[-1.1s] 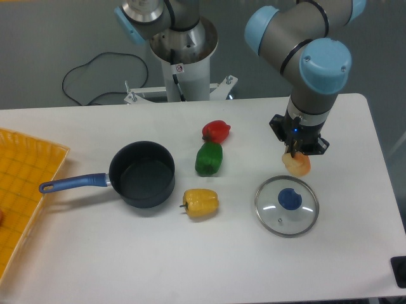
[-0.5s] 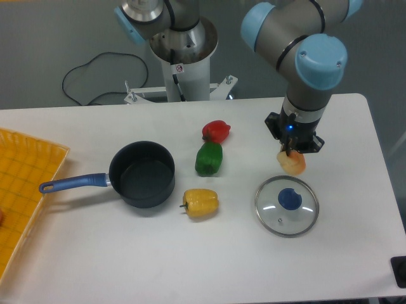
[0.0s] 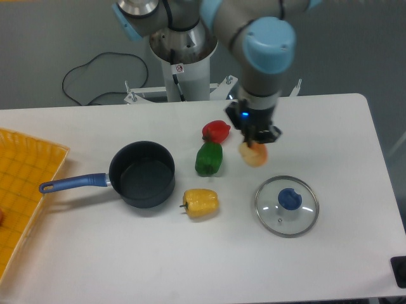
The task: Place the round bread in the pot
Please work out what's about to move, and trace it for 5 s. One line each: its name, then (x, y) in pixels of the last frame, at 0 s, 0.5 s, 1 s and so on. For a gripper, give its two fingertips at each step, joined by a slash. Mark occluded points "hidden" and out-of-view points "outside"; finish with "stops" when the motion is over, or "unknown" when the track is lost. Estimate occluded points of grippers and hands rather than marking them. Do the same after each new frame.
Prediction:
round bread: (253, 153) (185, 151) (162, 158) (149, 167) (141, 170) (139, 174) (150, 181) stops
gripper: (248, 142)/(248, 142) (177, 139)/(177, 139) (145, 143)/(145, 143) (142, 161)/(141, 160) (144, 167)/(132, 158) (146, 169)/(131, 157) (147, 169)/(131, 157) (167, 172)/(141, 155) (211, 175)/(179, 160) (253, 169)/(225, 148) (289, 164)/(265, 139)

